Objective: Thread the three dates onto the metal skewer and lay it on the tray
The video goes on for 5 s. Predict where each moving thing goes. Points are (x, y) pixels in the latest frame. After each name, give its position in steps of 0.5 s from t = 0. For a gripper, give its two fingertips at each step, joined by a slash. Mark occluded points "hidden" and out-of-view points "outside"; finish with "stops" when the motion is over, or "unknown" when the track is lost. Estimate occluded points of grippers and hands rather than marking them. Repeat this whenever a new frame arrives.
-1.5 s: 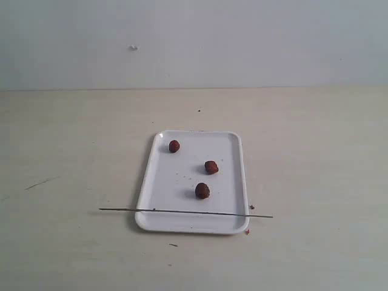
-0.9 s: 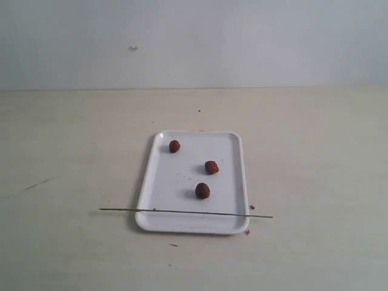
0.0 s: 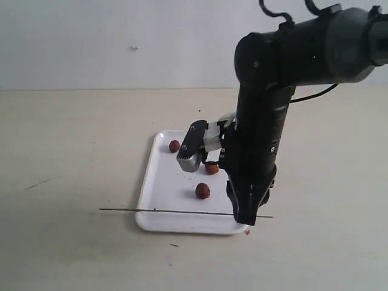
thin metal skewer: (186, 213) (186, 213) (186, 213) (192, 175) (234, 131) (284, 99) (277, 82) (283, 81) (296, 100) (296, 106) (293, 106)
robot's left gripper: outside outside outside outside outside outside outside (27, 93)/(37, 92) (156, 116)/(177, 124) (168, 134)/(189, 142) (162, 136)/(184, 143)
robot's right gripper: (239, 221)/(241, 207) (224, 223)/(224, 205) (217, 226)/(218, 208) (220, 221)/(221, 219) (250, 133)/(251, 132) (288, 117)/(290, 117) (285, 110)/(286, 110) (285, 92)/(286, 92) (304, 127)/(305, 127) (303, 127)/(304, 127) (297, 126)/(298, 126)

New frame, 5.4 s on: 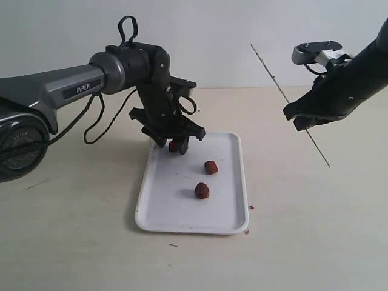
thin metal skewer: (290, 105) (290, 105) (290, 107) (287, 120) (268, 148) (264, 141) (260, 134) (258, 134) (256, 131) (249, 124) (244, 115)
robot's left gripper: (164, 145)/(185, 152) (169, 147)/(182, 151) (175, 149)/(186, 152) (176, 143)/(186, 144) (181, 88)/(189, 82) (189, 82)/(197, 74) (188, 84)/(195, 78) (180, 82)/(188, 75) (186, 82)/(193, 75) (188, 81)/(195, 74) (209, 83)/(217, 75)
robot's right gripper: (297, 126)/(297, 126) (297, 126)/(297, 126) (297, 126)/(297, 126) (301, 138)/(302, 138) (283, 166)/(283, 165) (282, 154)/(283, 153) (276, 153)/(277, 152) (276, 156)/(276, 155) (275, 155)/(276, 154) (267, 145)/(267, 145) (256, 139)/(257, 138)

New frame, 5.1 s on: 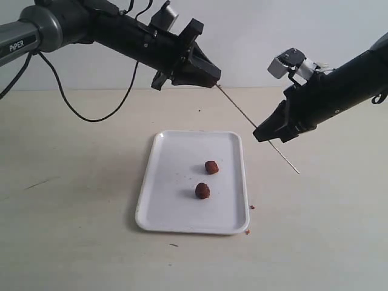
thin metal skewer: (242, 113) (244, 104) (246, 95) (250, 90) (261, 95) (269, 99) (275, 102) (275, 103) stops
dark red date: hidden hidden hidden (242, 74) (252, 80) (260, 84) (265, 87) (265, 88) stops
robot's left gripper: (214, 84)/(222, 76) (226, 89)/(234, 81) (221, 94)/(245, 74) (215, 100)/(239, 86) (178, 121)/(200, 130) (200, 146)/(229, 159) (179, 190)/(211, 198) (181, 198)/(214, 206) (191, 205)/(225, 216) (195, 203)/(215, 210) (195, 202)/(209, 208)
robot's right gripper: (254, 136)/(254, 136) (248, 127)/(248, 126) (249, 124)/(250, 123) (257, 114)/(258, 113) (267, 118)/(268, 118) (282, 123)/(283, 122) (281, 125)/(282, 125) (281, 126)/(281, 126) stops

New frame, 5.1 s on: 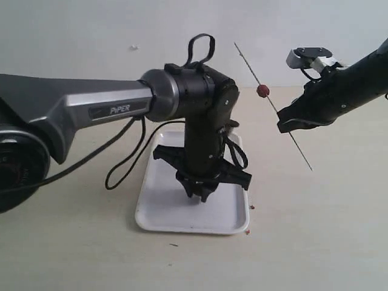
thin metal skewer: (273, 106) (265, 138) (253, 147) (251, 143) (248, 138) (243, 120) (241, 111) (250, 115) (266, 125) (275, 132) (275, 132)
dark red date: (263, 91) (250, 121) (238, 130) (235, 126) (233, 122) (233, 106) (236, 104) (245, 108) (260, 117) (267, 124) (268, 123)
dark red date: hidden hidden hidden hidden hidden hidden (230, 90) (240, 98) (255, 109) (263, 115) (263, 115)
robot's left gripper: (193, 197)/(208, 202) (188, 119)/(201, 113) (189, 81)/(198, 71) (187, 80)/(196, 70) (191, 82)/(200, 73) (224, 95)/(235, 86) (229, 101)/(242, 92) (205, 107)/(234, 93) (194, 133)/(223, 147) (194, 149)/(211, 177) (204, 149)/(216, 180)
robot's right gripper: (280, 128)/(280, 128) (272, 157)/(273, 157) (264, 169)/(264, 169) (259, 166)/(259, 166) (258, 164)/(259, 163) (249, 148)/(250, 148) (246, 137)/(247, 137) (256, 144)/(256, 143) (271, 147)/(272, 147) (281, 153)/(281, 153) (281, 152)/(282, 151)

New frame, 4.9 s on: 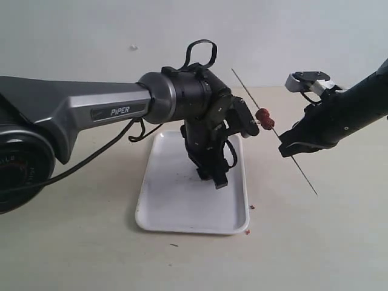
thin metal skewer: (275, 132) (275, 131) (275, 130) (274, 135) (272, 140) (270, 146) (264, 141) (258, 136) (255, 130) (252, 114) (252, 100)
dark red date: (267, 124) (268, 123) (269, 122) (266, 126) (264, 132) (261, 137) (256, 133) (250, 128) (250, 124) (248, 109) (250, 100)
dark red date: (263, 115) (264, 114) (264, 114) (261, 118) (258, 123) (255, 129) (250, 124) (244, 119) (244, 115) (243, 101) (247, 90)
robot's left gripper: (200, 149)/(213, 179) (209, 153)/(219, 178) (207, 164)/(212, 176) (204, 138)/(214, 148) (204, 109)/(216, 104) (206, 75)/(215, 66) (204, 71)/(214, 62) (204, 71)/(214, 62) (210, 74)/(219, 65) (218, 77)/(228, 68) (235, 89)/(257, 73)
robot's right gripper: (281, 153)/(282, 152) (282, 151)/(282, 151) (282, 151)/(282, 151) (282, 151)/(282, 151) (277, 160)/(278, 160) (277, 167)/(277, 167) (270, 162)/(270, 162) (265, 159)/(266, 159) (264, 156)/(265, 156) (257, 140)/(258, 140) (253, 123)/(254, 123)

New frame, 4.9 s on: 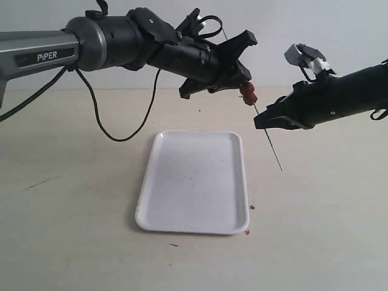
thin metal skewer: (252, 98) (241, 111) (196, 140) (194, 158) (191, 175) (190, 189) (196, 191) (201, 191) (202, 189) (206, 191) (206, 194)
dark red date: (250, 98) (239, 109) (194, 132) hidden hidden hidden hidden hidden hidden hidden hidden
dark red date: (247, 89) (235, 100) (190, 122) hidden hidden hidden hidden hidden hidden hidden hidden
dark red date: hidden (231, 88) (187, 115) (189, 130) (191, 146) (194, 159) (198, 161) (202, 161) (205, 159) hidden hidden
robot's left gripper: (240, 85)/(252, 76) (204, 71)/(209, 69) (147, 74)/(147, 74) (68, 92)/(69, 92) (50, 90)/(51, 90) (24, 87)/(25, 87) (0, 73)/(1, 73) outside outside outside outside
robot's right gripper: (254, 123)/(254, 123) (251, 132)/(251, 132) (191, 159)/(192, 159) (171, 163)/(172, 163) (179, 192)/(180, 193) (183, 206)/(184, 206) (173, 206)/(195, 213) (176, 201)/(198, 209) (178, 200)/(201, 207) (181, 199)/(203, 204) (185, 208)/(208, 212)

